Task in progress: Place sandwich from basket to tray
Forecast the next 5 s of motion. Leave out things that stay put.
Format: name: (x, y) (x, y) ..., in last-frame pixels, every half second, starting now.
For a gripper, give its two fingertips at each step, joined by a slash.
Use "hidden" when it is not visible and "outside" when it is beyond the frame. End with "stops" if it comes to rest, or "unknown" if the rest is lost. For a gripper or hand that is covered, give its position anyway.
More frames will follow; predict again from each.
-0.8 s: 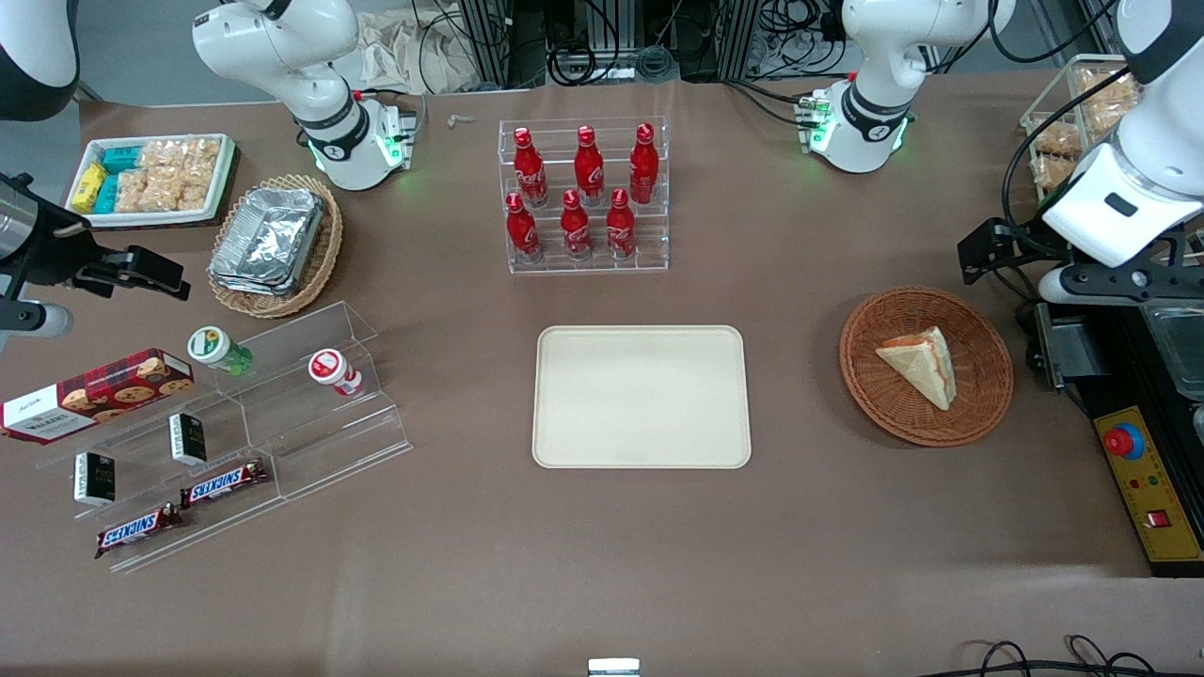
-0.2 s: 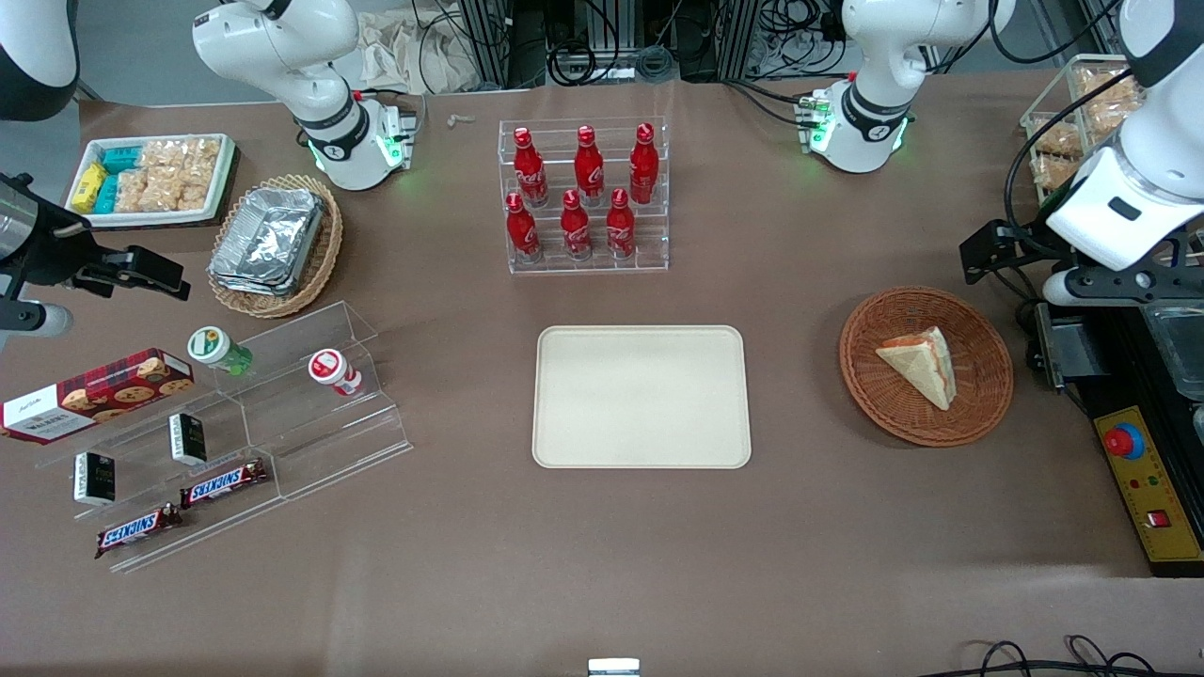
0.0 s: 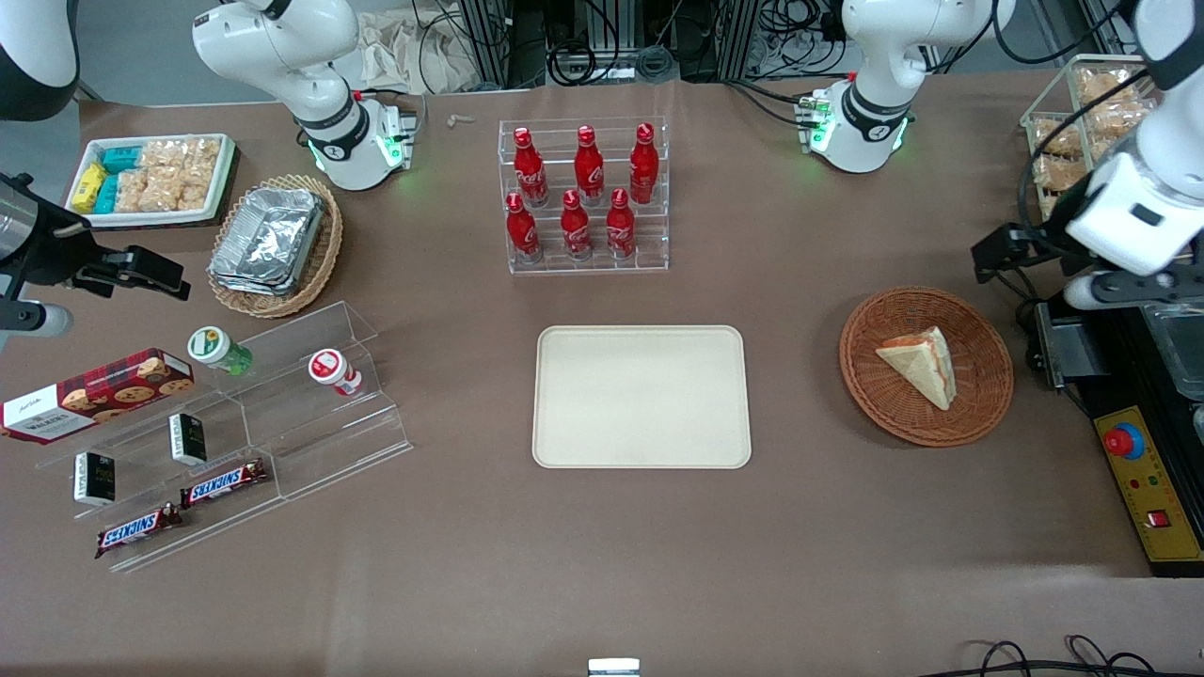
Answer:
gripper: (979, 277)/(1055, 271) (1006, 272)/(1069, 244) (984, 266)/(1032, 224) (982, 286)/(1020, 240) (952, 325)/(983, 281) (938, 345)/(967, 302) (924, 354)/(952, 312) (916, 357)/(944, 317) (917, 361)/(944, 321) (914, 365)/(938, 330) (923, 361)/(933, 346)

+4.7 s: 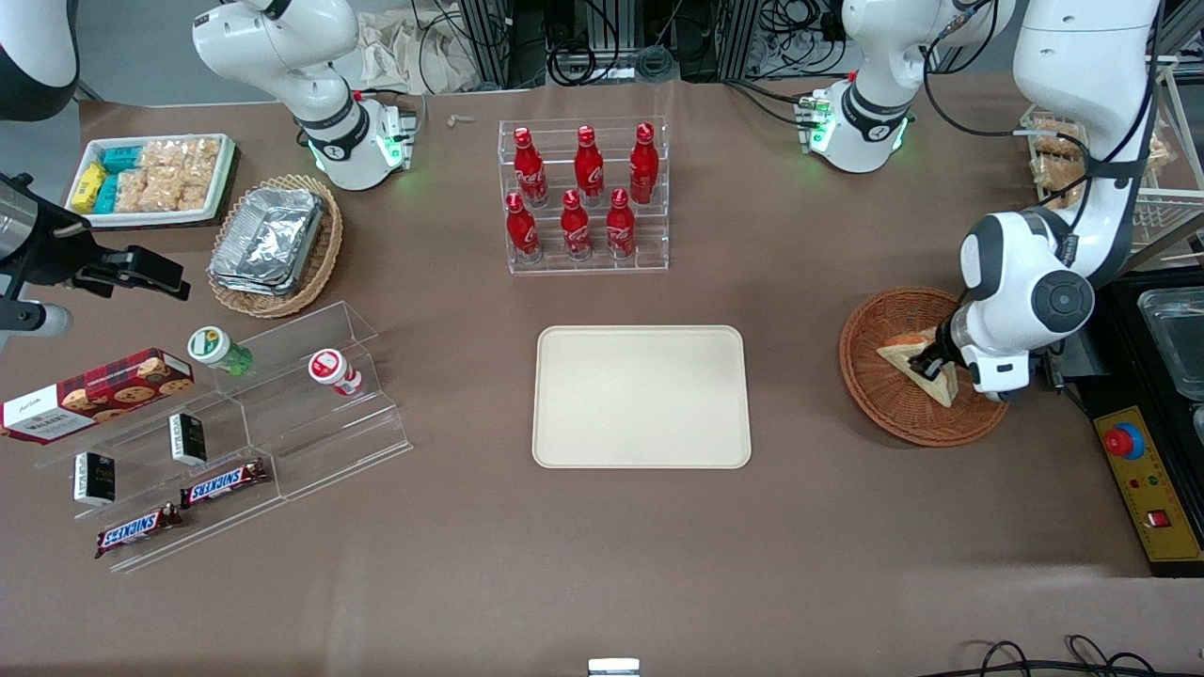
triangular sandwich: (922, 365) (906, 359) (890, 352) (874, 346) (780, 348) (729, 369) (721, 387) (718, 396) stops
gripper: (916, 362)/(932, 339) (936, 351)/(948, 337) (952, 324)/(962, 317) (866, 317)/(879, 313) (770, 313)/(783, 312) (727, 352)/(738, 350) (721, 370)/(731, 368) (713, 382)/(739, 379) (709, 389)/(761, 379) (728, 377)/(786, 367) (808, 349)/(876, 343)

